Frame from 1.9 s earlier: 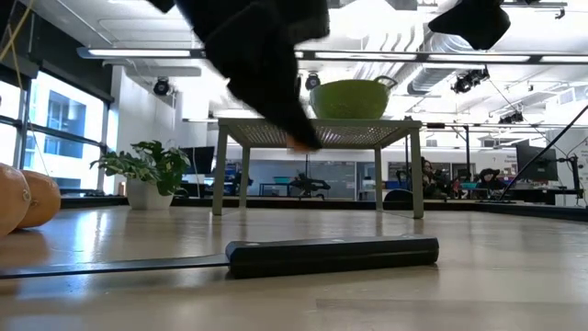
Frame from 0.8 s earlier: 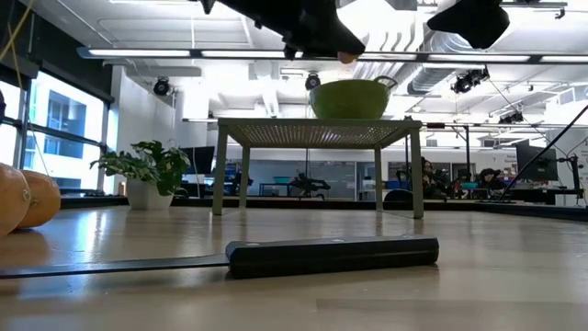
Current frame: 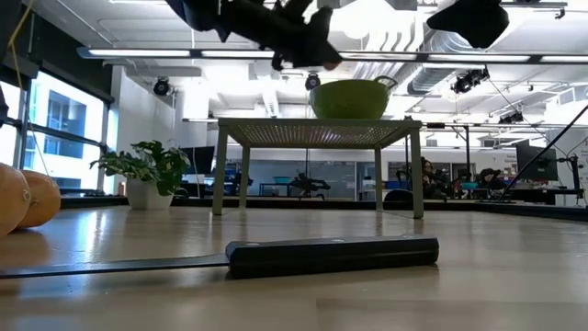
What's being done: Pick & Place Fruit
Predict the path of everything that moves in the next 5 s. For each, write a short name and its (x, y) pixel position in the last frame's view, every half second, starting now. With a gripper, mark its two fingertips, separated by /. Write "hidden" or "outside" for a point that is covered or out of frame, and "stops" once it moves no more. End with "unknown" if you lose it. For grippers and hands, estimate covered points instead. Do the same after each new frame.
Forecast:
small orange-red fruit: (330, 62) (322, 84) hidden hidden hidden hidden hidden hidden hidden hidden hidden
robot's left gripper: (335, 61)/(340, 59) (326, 85)/(331, 83) (324, 89)/(330, 86) (324, 89)/(333, 84) (318, 77)/(329, 71) (299, 60)/(304, 54) (266, 54)/(263, 47) (200, 42)/(187, 34) (138, 12)/outside (88, 38)/(48, 27) (45, 70)/outside

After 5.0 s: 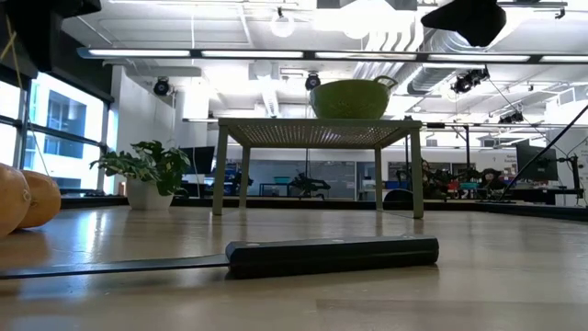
robot's left gripper: (45, 70)/outside (61, 55)/(12, 33) (67, 37)/(15, 2) (57, 68)/(1, 45) (58, 64)/outside (67, 69)/(9, 53) (66, 83)/outside (75, 92)/outside (101, 83)/outside (79, 84)/outside (59, 145)/outside

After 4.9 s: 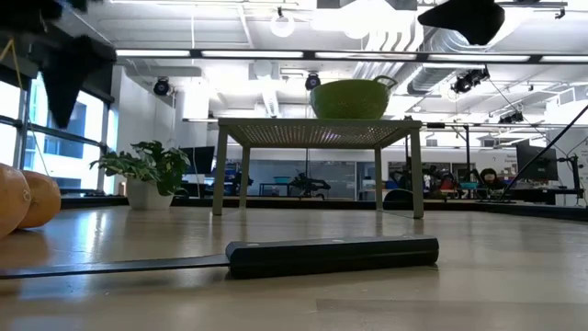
oblong orange fruit: (28, 199) (28, 199) (28, 199) (28, 199) (28, 199) (22, 199) (42, 180) (115, 131) (215, 91) (268, 61) (293, 35)
robot's left gripper: (59, 129)/outside (55, 177)/outside (42, 205)/outside (43, 205)/outside (49, 204)/outside (47, 216)/outside (12, 220)/outside (145, 143)/(113, 151) (240, 91)/(236, 95) (284, 74)/(290, 76) (316, 42)/(323, 38)
robot's right gripper: outside/(420, 20) outside/(420, 20) outside/(420, 20) outside/(420, 20) outside/(419, 20) outside/(419, 20) outside/(419, 20) outside/(422, 26) outside/(424, 31) (436, 9)/(417, 54) outside/(387, 25)

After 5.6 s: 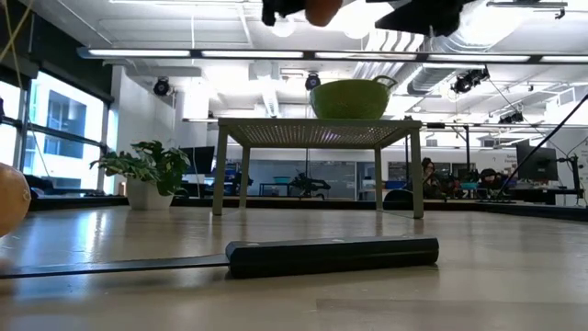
oblong orange fruit: (323, 4) (336, 9) (335, 11) (334, 14) (332, 19) (337, 27) (349, 28) (363, 22) (362, 28) (354, 36) (351, 50)
robot's left gripper: outside outside (342, 1)/outside (341, 3)/outside (341, 12)/outside (335, 26)/(354, 7) (317, 30)/(339, 13) (274, 57)/(290, 46) (221, 86)/(234, 78) (184, 107)/(195, 102) (184, 108)/(194, 104)
robot's right gripper: (365, 0)/(374, 25) (336, 8)/(352, 26) (327, 1)/(345, 18) (325, 9)/(337, 22) (327, 16)/(337, 26) (330, 20)/(341, 29) (340, 32)/(353, 39) (355, 18)/(368, 27) (356, 30)/(368, 38) (347, 31)/(357, 43) (345, 49)/(355, 61)

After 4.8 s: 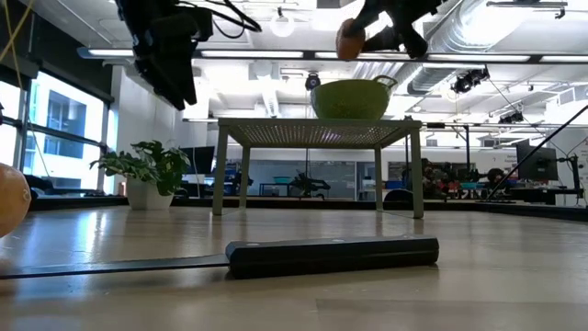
oblong orange fruit: (351, 40) (352, 65) (352, 70) (353, 75) (354, 82) stops
robot's left gripper: (184, 108)/(194, 104) (183, 109)/(193, 104) (183, 109)/(193, 104) (183, 109)/(193, 104) (182, 109)/(192, 104) (169, 95)/(158, 82) (112, 74)/(77, 35) (13, 94)/outside outside outside outside
robot's right gripper: (346, 35)/(356, 48) (347, 63)/(358, 74) (348, 71)/(360, 82) (349, 72)/(363, 86) (345, 61)/(364, 81) (357, 33)/(371, 55) (373, 29)/(384, 56) (376, 13)/(386, 47) outside/(383, 37) stops

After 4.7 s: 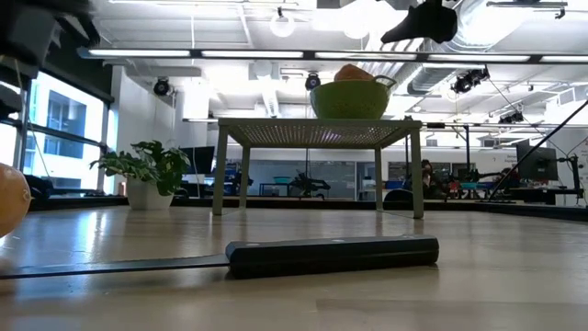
oblong orange fruit: (2, 200) (2, 200) (1, 200) (73, 160) (145, 120) (217, 81) (236, 85) (256, 89) (273, 92) (285, 86) (304, 63)
robot's left gripper: outside outside outside outside (129, 148)/(86, 143) (215, 120)/(201, 121) (265, 111)/(262, 116) (270, 95)/(267, 99) (265, 111)/(262, 118) (279, 105)/(278, 109) (299, 82)/(303, 83)
robot's right gripper: (374, 2)/(382, 41) (374, 2)/(382, 41) outside/(394, 25) outside/(413, 42) outside/(400, 31) outside outside/(355, 5) (351, 30)/(348, 37) (370, 80)/(367, 76) (394, 84)/(389, 80) (380, 39)/(383, 56)

